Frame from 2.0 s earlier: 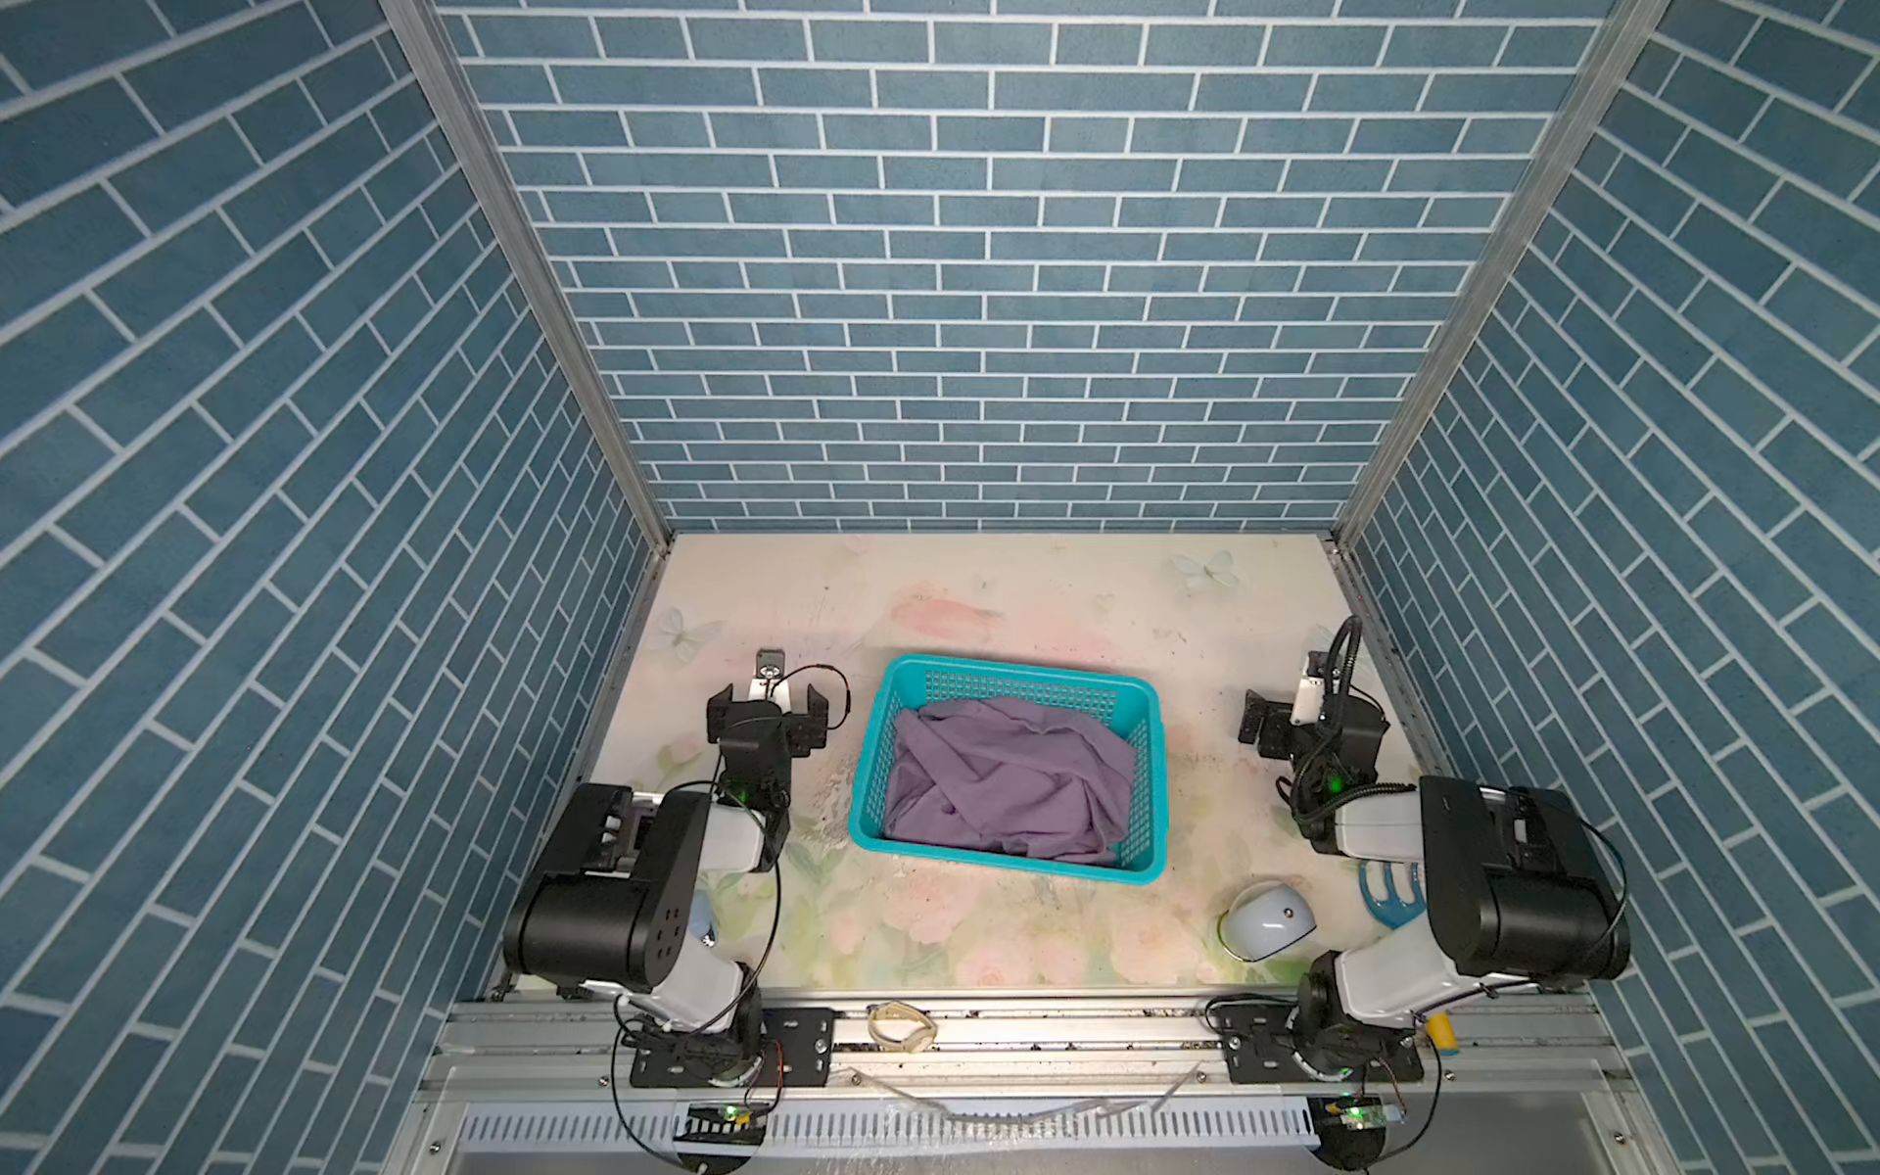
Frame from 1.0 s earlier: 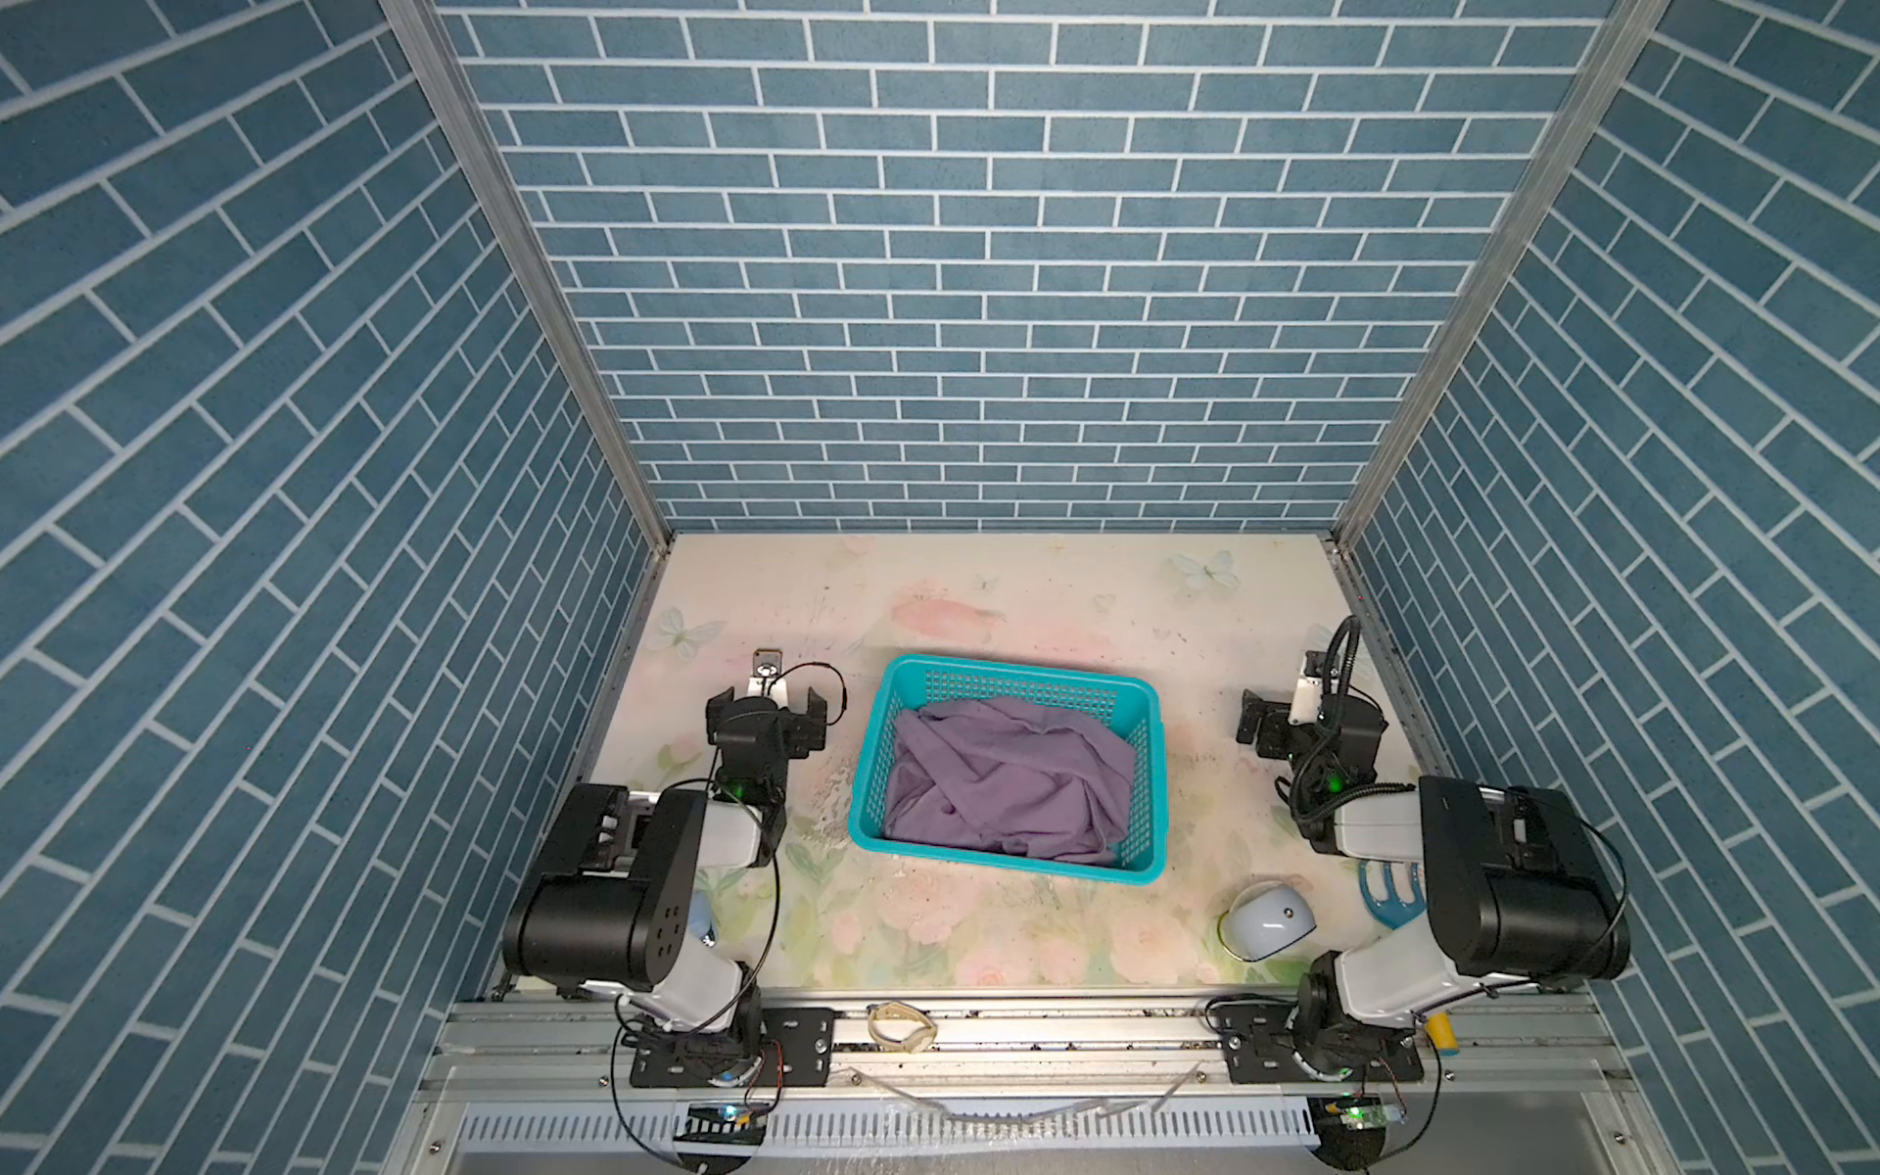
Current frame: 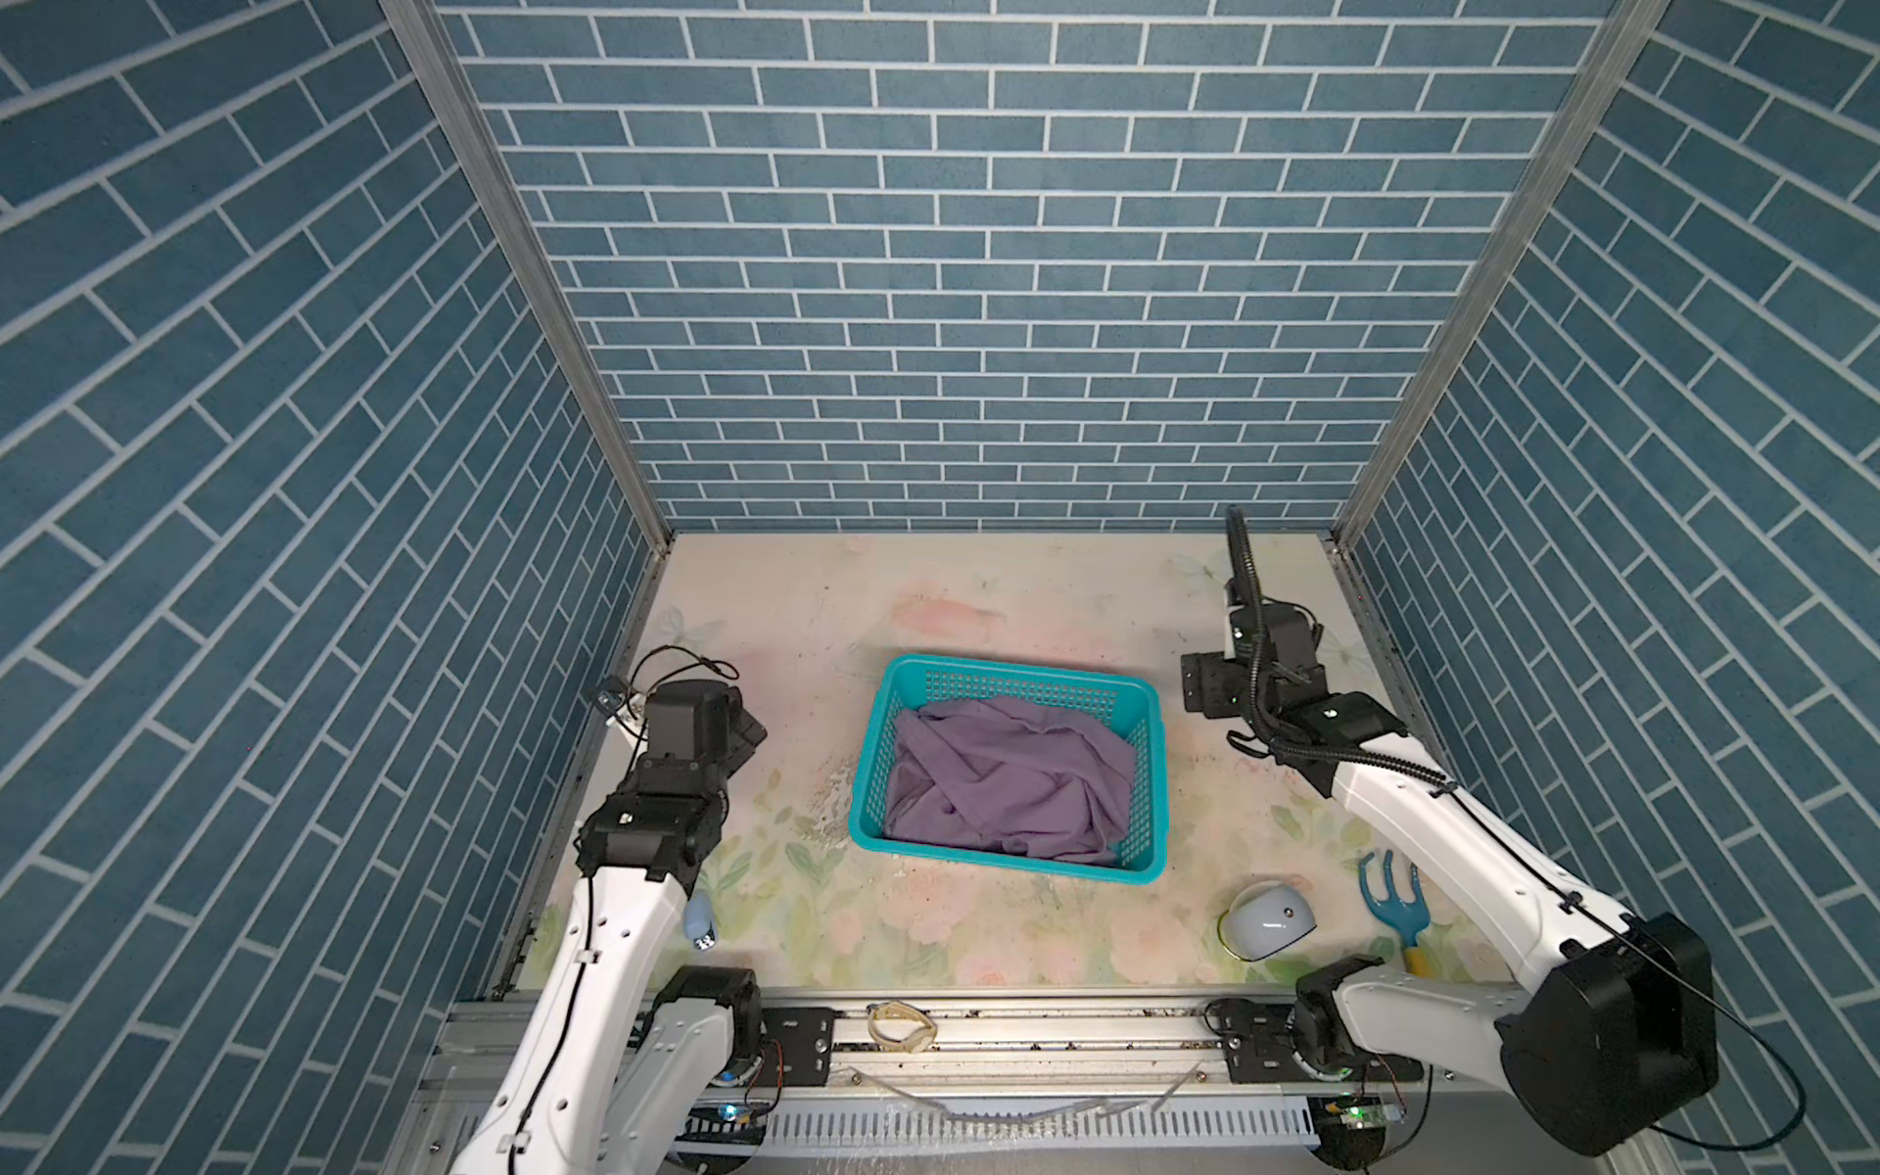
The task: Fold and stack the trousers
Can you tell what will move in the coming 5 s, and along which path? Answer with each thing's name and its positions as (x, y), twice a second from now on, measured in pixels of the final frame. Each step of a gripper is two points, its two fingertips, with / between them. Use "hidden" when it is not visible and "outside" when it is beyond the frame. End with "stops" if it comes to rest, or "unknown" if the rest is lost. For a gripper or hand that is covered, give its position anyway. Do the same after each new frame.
purple trousers: (1010, 781) (1010, 781) (1030, 764) (1087, 711) (1103, 630) (993, 619) (942, 697) (923, 743) (916, 758) (914, 757) (900, 757)
teal plastic basket: (1010, 767) (1010, 767) (1037, 752) (1116, 708) stops
robot's left gripper: (667, 766)/(725, 709) (765, 824)/(799, 785) (826, 825)/(865, 791) (933, 717)/(972, 693) (946, 623)/(995, 599) (728, 675)/(781, 628) (677, 747)/(734, 694) (775, 719)/(835, 682) (921, 692)/(991, 684) (924, 697)/(994, 689) (809, 690)/(884, 666)
robot's right gripper: (1192, 664)/(1264, 657) (1066, 757)/(1123, 724) (1021, 787)/(1065, 762) (1087, 681)/(1094, 680) (1102, 506)/(1111, 504) (979, 488)/(986, 482) (894, 633)/(900, 629) (961, 677)/(1002, 655) (1072, 710)/(1119, 717) (1042, 704)/(1053, 709) (951, 638)/(952, 637)

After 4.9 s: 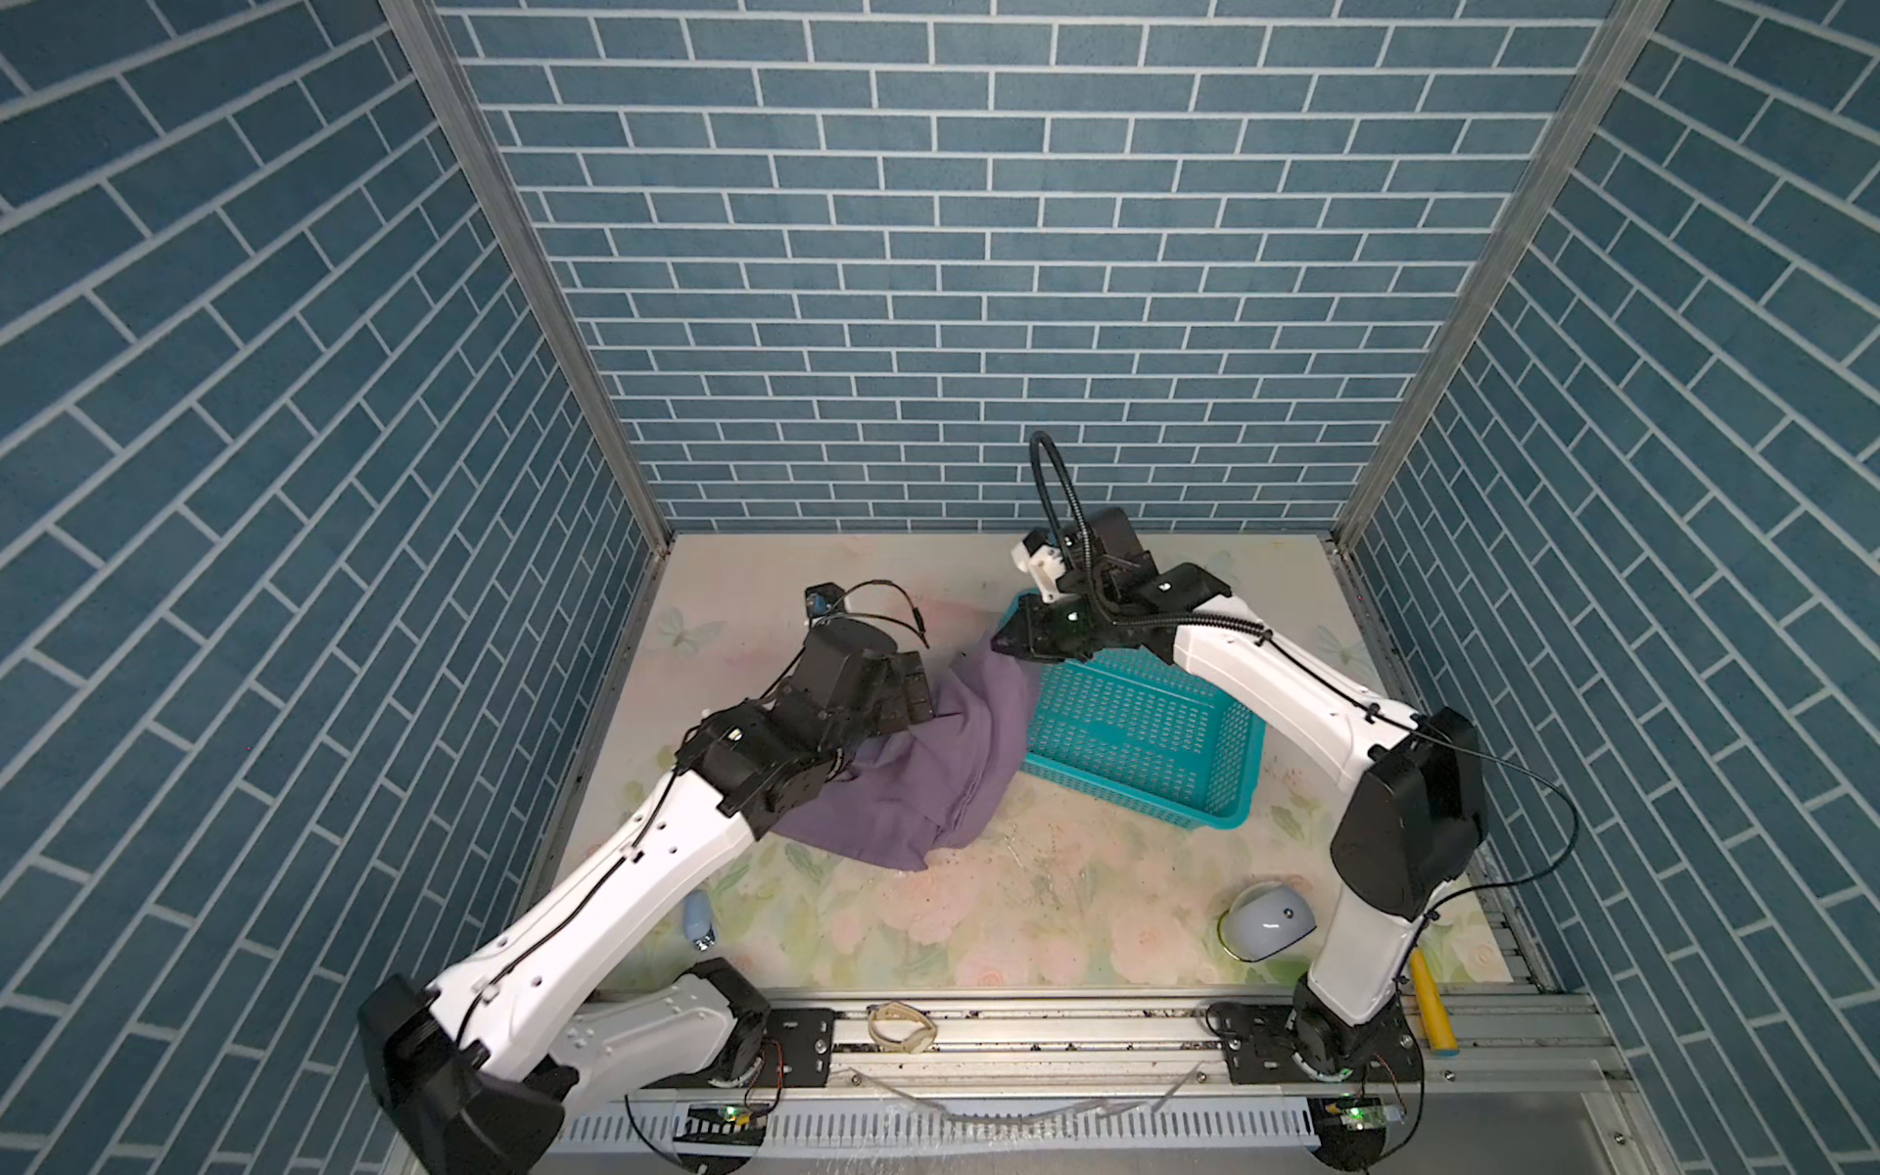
teal plastic basket: (1119, 708) (1119, 708) (1119, 708) (1119, 708) (1128, 705) (1167, 692) (1257, 660) (1269, 640) (1275, 620) (1280, 601) (1202, 615)
robot's left gripper: (844, 685)/(919, 667) (756, 738)/(828, 701) (787, 742)/(855, 707) (809, 764)/(870, 729) (814, 739)/(876, 705) (782, 768)/(846, 730) (753, 801)/(820, 759) (752, 805)/(821, 766) (750, 806)/(821, 767) (768, 794)/(837, 758) (805, 771)/(870, 738)
robot's right gripper: (994, 647)/(996, 648) (860, 758)/(877, 746) (1026, 696)/(1069, 676) (1056, 775)/(1118, 742) (1043, 782)/(1097, 747) (1084, 735)/(1100, 727) (1152, 631)/(1165, 629) (1187, 587)/(1198, 584) (1209, 581)/(1220, 579) (1189, 584)/(1196, 582) (1099, 654)/(1140, 632)

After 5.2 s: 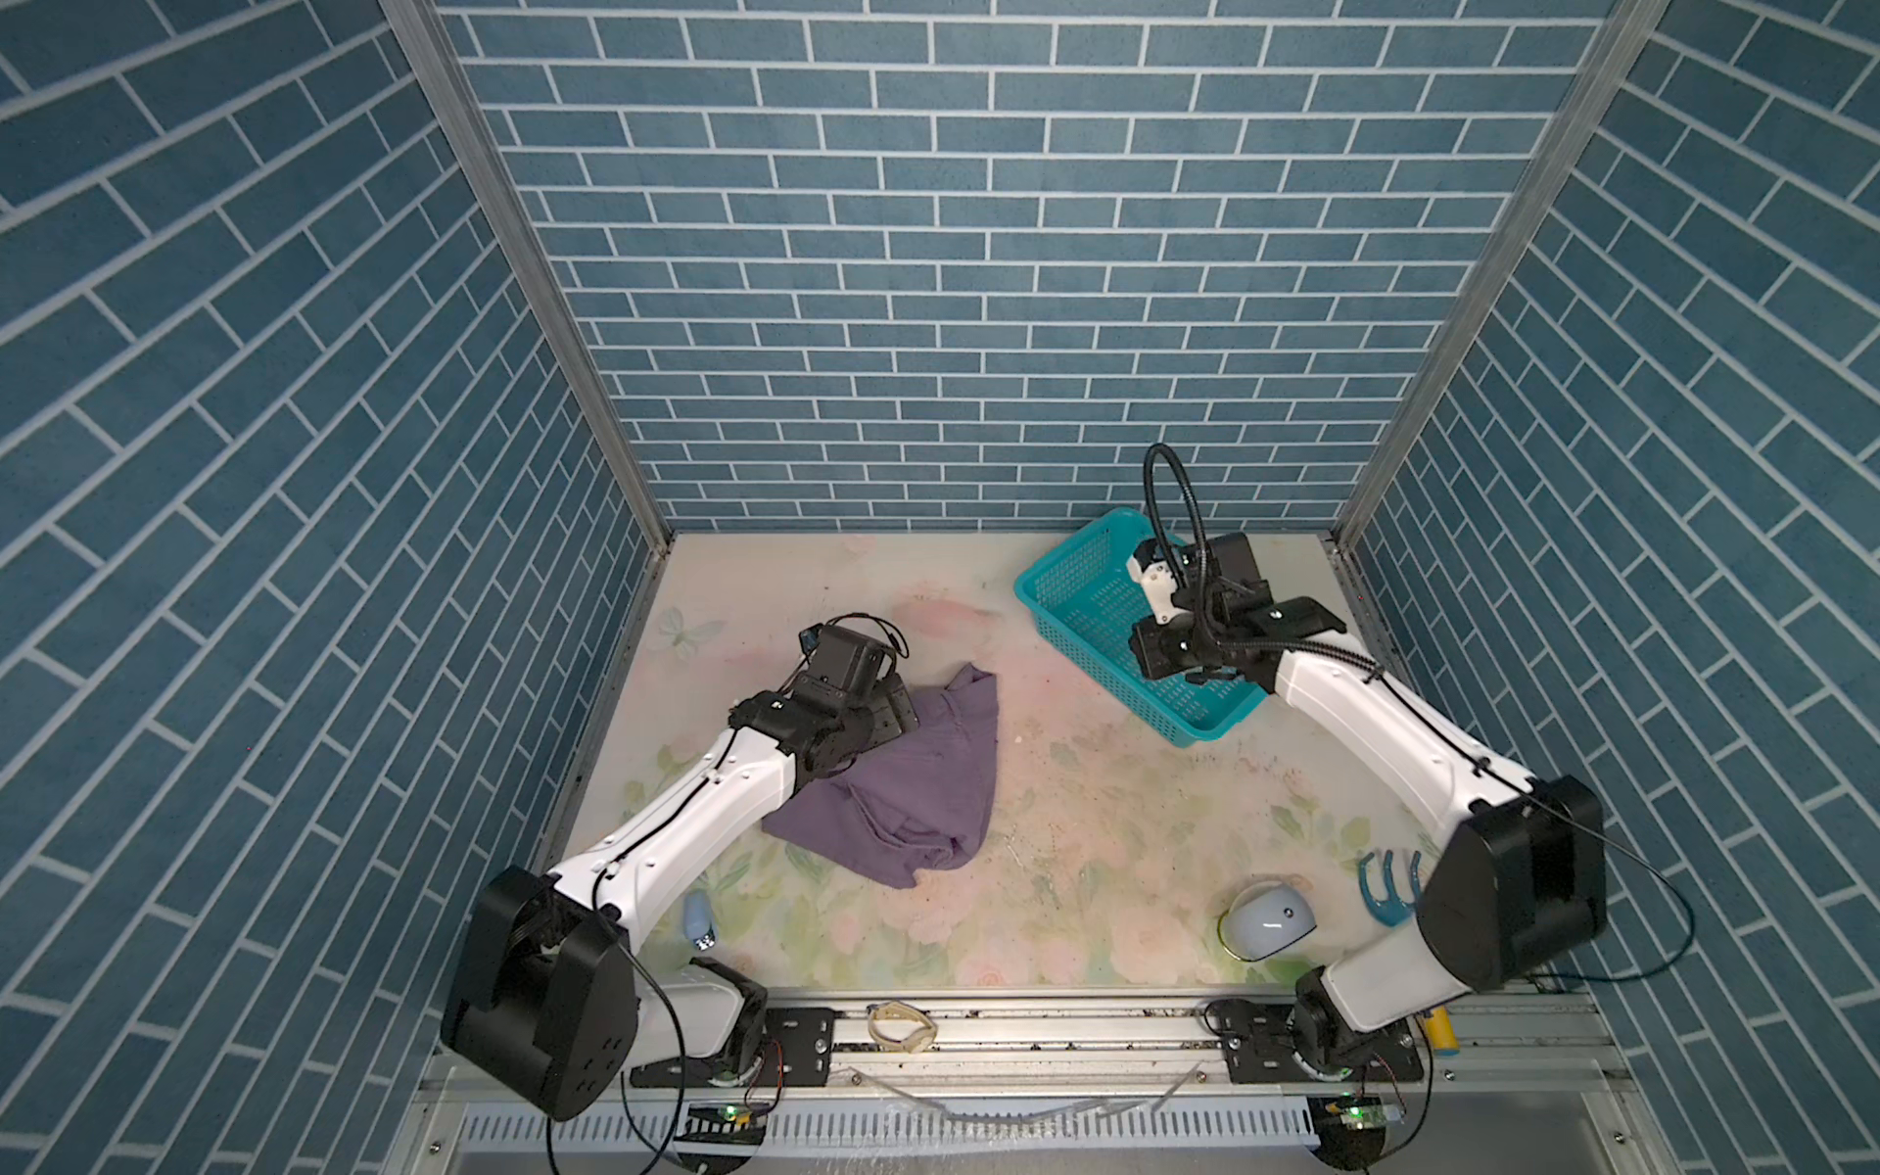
teal plastic basket: (1163, 623) (1163, 623) (1184, 590) (1190, 579) (1191, 579) (1196, 579) (1198, 579) (1223, 580) (1261, 581) (1268, 574) (1269, 565)
robot's left gripper: (843, 733)/(903, 703) (854, 723)/(912, 692) (802, 750)/(867, 715) (779, 761)/(846, 724) (799, 746)/(866, 712) (767, 760)/(841, 724) (724, 799)/(802, 759) (717, 819)/(794, 775) (733, 813)/(809, 769) stops
robot's right gripper: (1128, 645)/(1134, 643) (1106, 739)/(1107, 738) (1239, 682)/(1240, 682) (1272, 655)/(1282, 660) (1135, 640)/(1179, 636) (1048, 595)/(1112, 584) (1054, 618)/(1103, 603) (1083, 616)/(1120, 602) (1121, 616)/(1143, 605) (1136, 613)/(1146, 605) (1145, 607)/(1154, 598)

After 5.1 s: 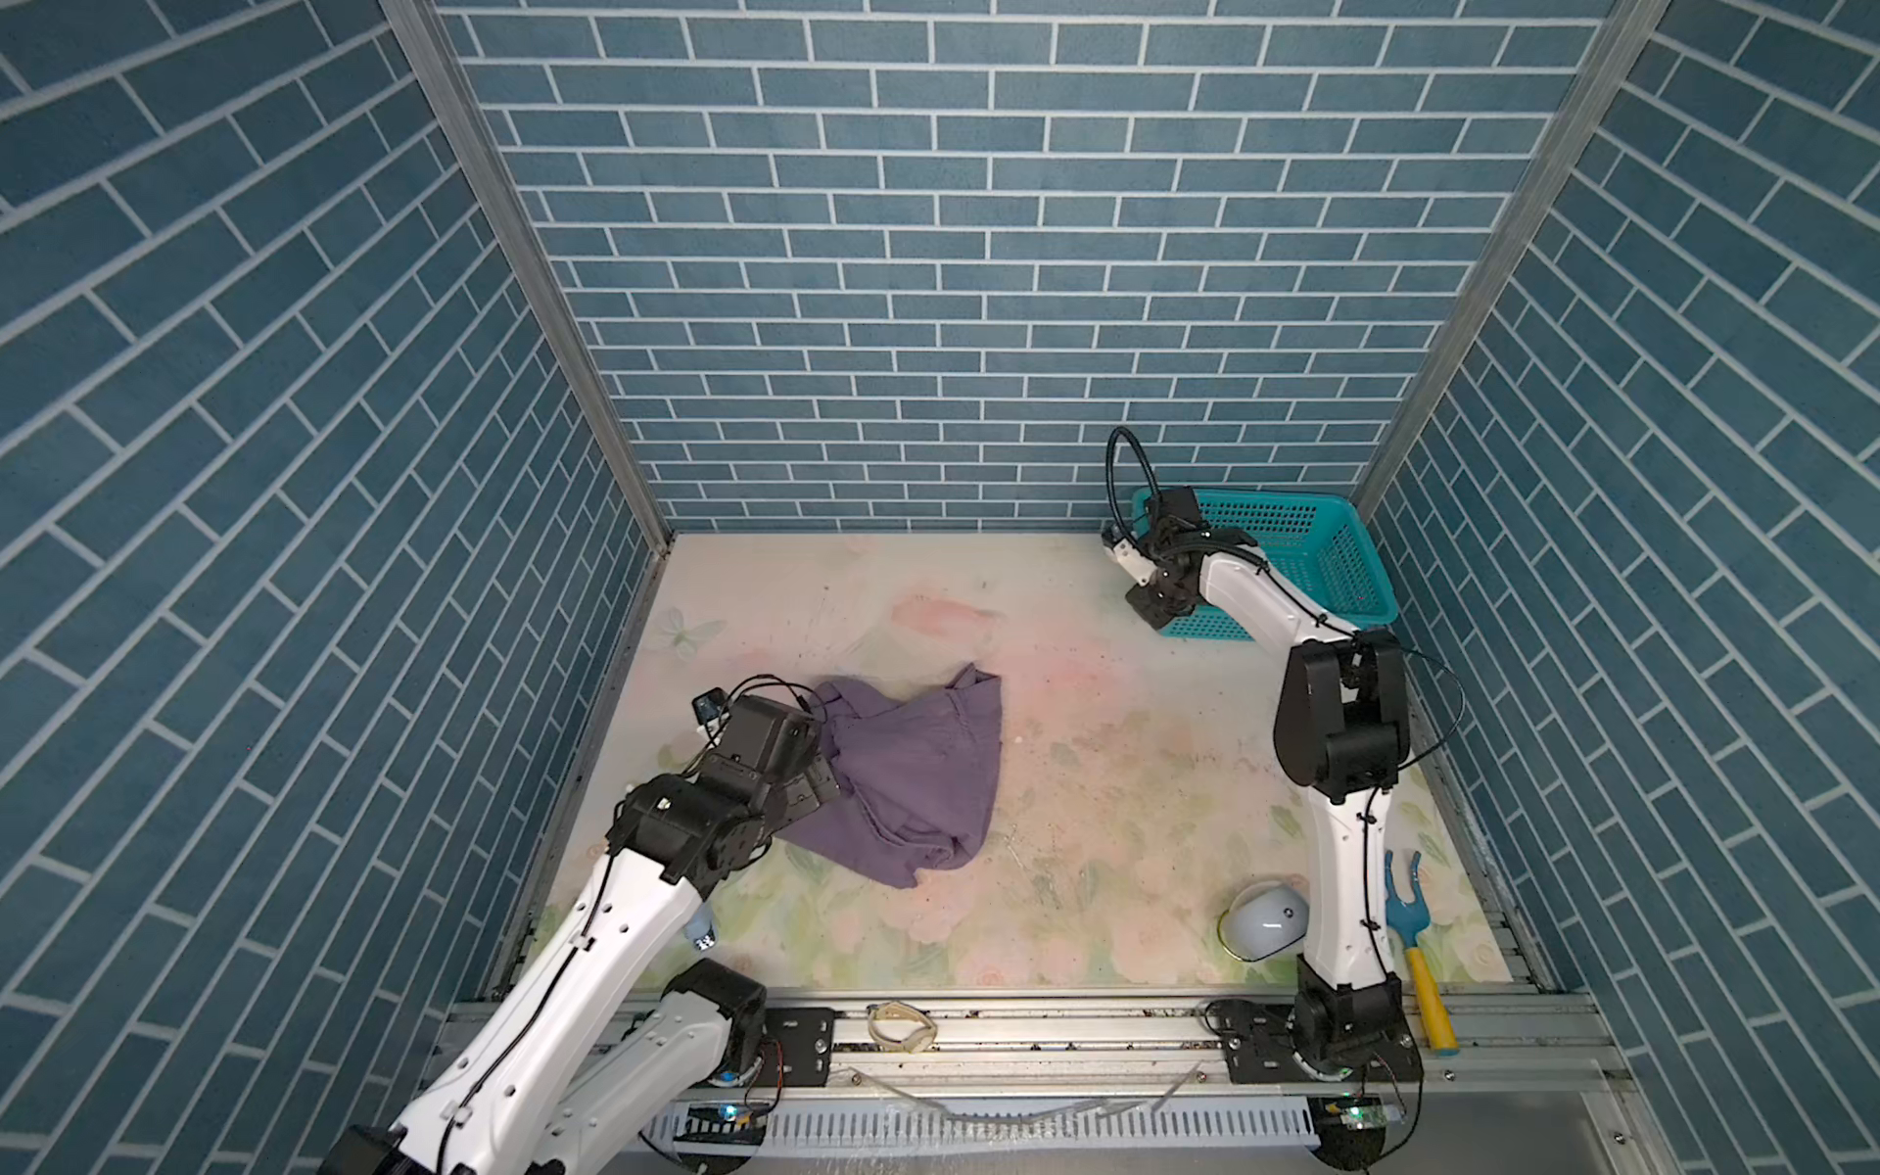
purple trousers: (893, 773) (893, 773) (893, 773) (888, 762) (877, 735) (867, 723) (859, 741) (852, 759) stops
robot's left gripper: (739, 810)/(814, 767) (750, 805)/(825, 763) (772, 793)/(844, 751) (801, 778)/(868, 739) (881, 725)/(881, 725) (932, 542)/(933, 541) (838, 631)/(839, 631) (716, 796)/(758, 763) (773, 743)/(830, 710) (856, 673)/(911, 654) (873, 689)/(923, 675)
robot's right gripper: (1147, 606)/(1156, 598) (1159, 600)/(1168, 592) (1150, 621)/(1183, 597) (1156, 542)/(1211, 528) (1097, 649)/(1146, 632) (1096, 649)/(1142, 636) (1050, 682)/(1093, 669) (985, 717)/(1026, 698) (1001, 727)/(1042, 707) (1041, 735)/(1083, 712) (1066, 750)/(1108, 728)

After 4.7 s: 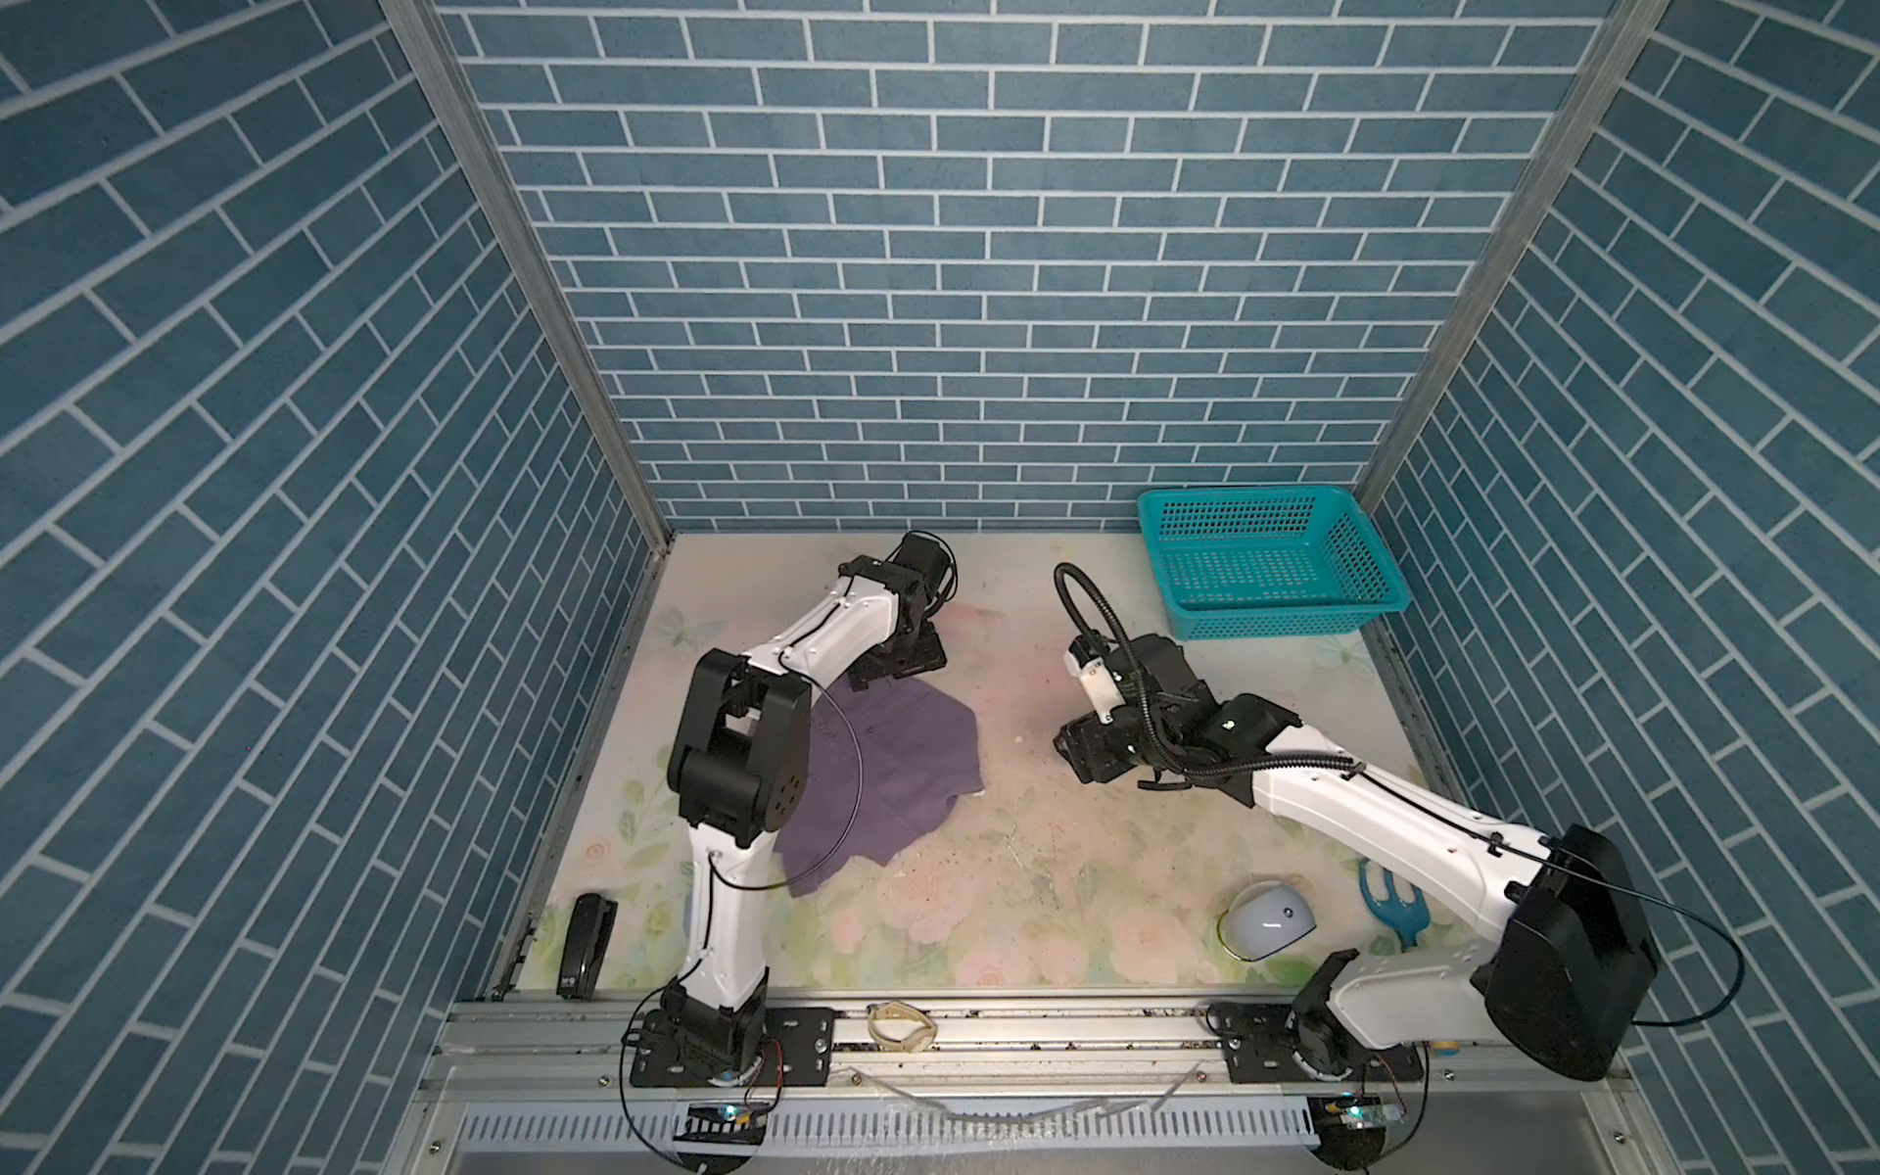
purple trousers: (849, 767) (851, 767) (861, 749) (892, 644) (872, 651) (860, 658) (858, 666) (848, 667) (856, 657) (953, 622) (970, 671)
robot's left gripper: (869, 677)/(921, 661) (881, 685)/(924, 672) (910, 662)/(912, 661) (906, 481)/(908, 480) (827, 443)/(829, 442) (788, 458)/(791, 457) (764, 462)/(766, 462) (734, 469)/(737, 469) (731, 468)/(733, 467) (750, 404)/(752, 403) (735, 589)/(737, 588)
robot's right gripper: (1057, 744)/(1100, 721) (1073, 752)/(1116, 730) (1080, 757)/(1123, 735) (1022, 694)/(1068, 671) (897, 640)/(940, 616) (915, 708)/(961, 666) (975, 713)/(1027, 681) (926, 727)/(968, 712) (963, 687)/(964, 687) (1187, 433)/(1188, 433) (1170, 663)/(1171, 662)

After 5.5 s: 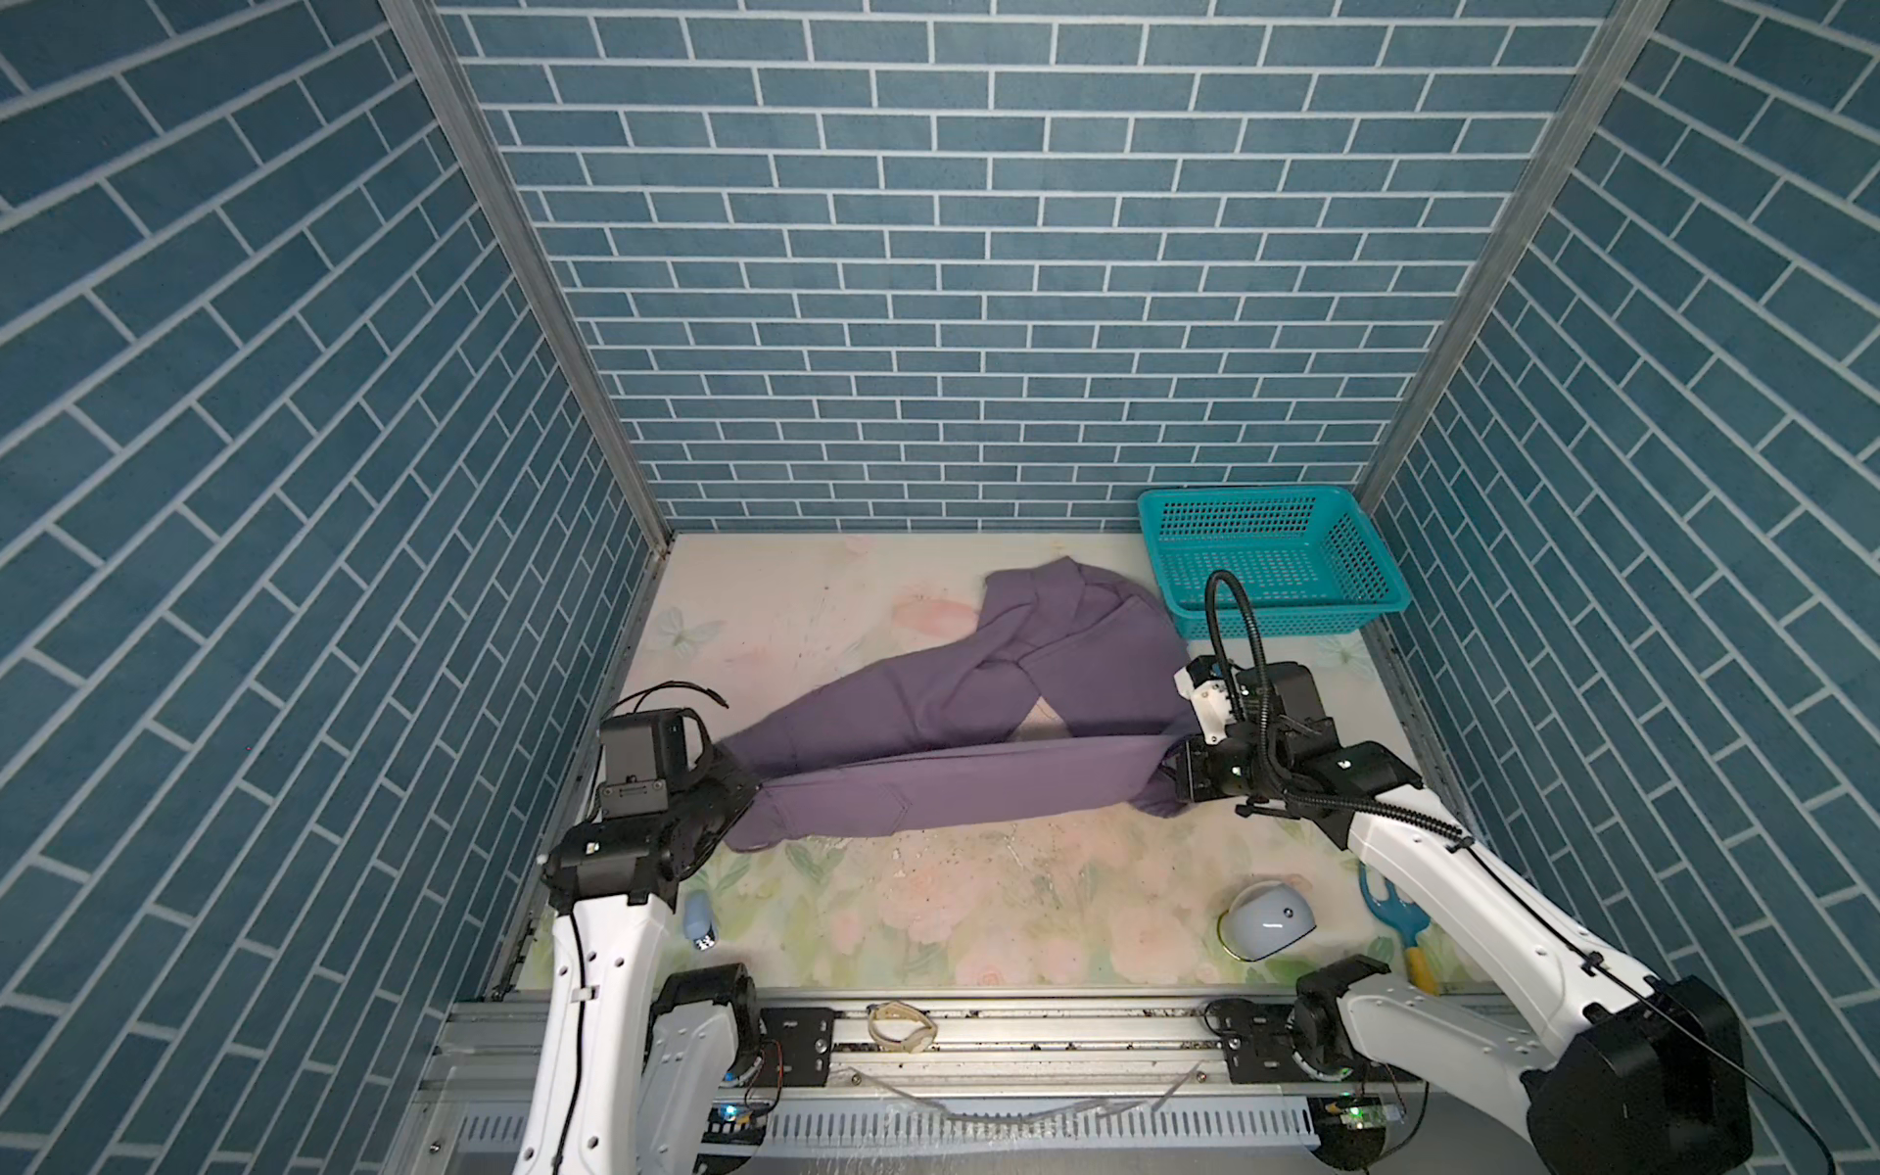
purple trousers: (987, 720) (976, 753) (970, 773) (972, 773) (953, 754) (922, 724) (905, 708) (905, 708) (908, 709) (925, 717) (943, 726)
robot's left gripper: (738, 783)/(740, 781) (714, 894)/(731, 860) (706, 888)/(732, 832) (734, 843)/(759, 801) (750, 760)/(751, 759) (654, 651)/(660, 644) (688, 697)/(718, 665) (742, 780)/(767, 752) (747, 793)/(772, 764) (766, 794)/(790, 767) (767, 792)/(791, 764)
robot's right gripper: (1162, 760)/(1163, 760) (1182, 777)/(1183, 777) (1206, 784)/(1207, 784) (1193, 790)/(1194, 790) (1154, 786)/(1155, 786) (1001, 814)/(1025, 800) (1079, 748)/(1124, 735) (1160, 785)/(1198, 792) (1141, 772)/(1143, 773) (1211, 684)/(1213, 684) (1081, 707)/(1082, 707)

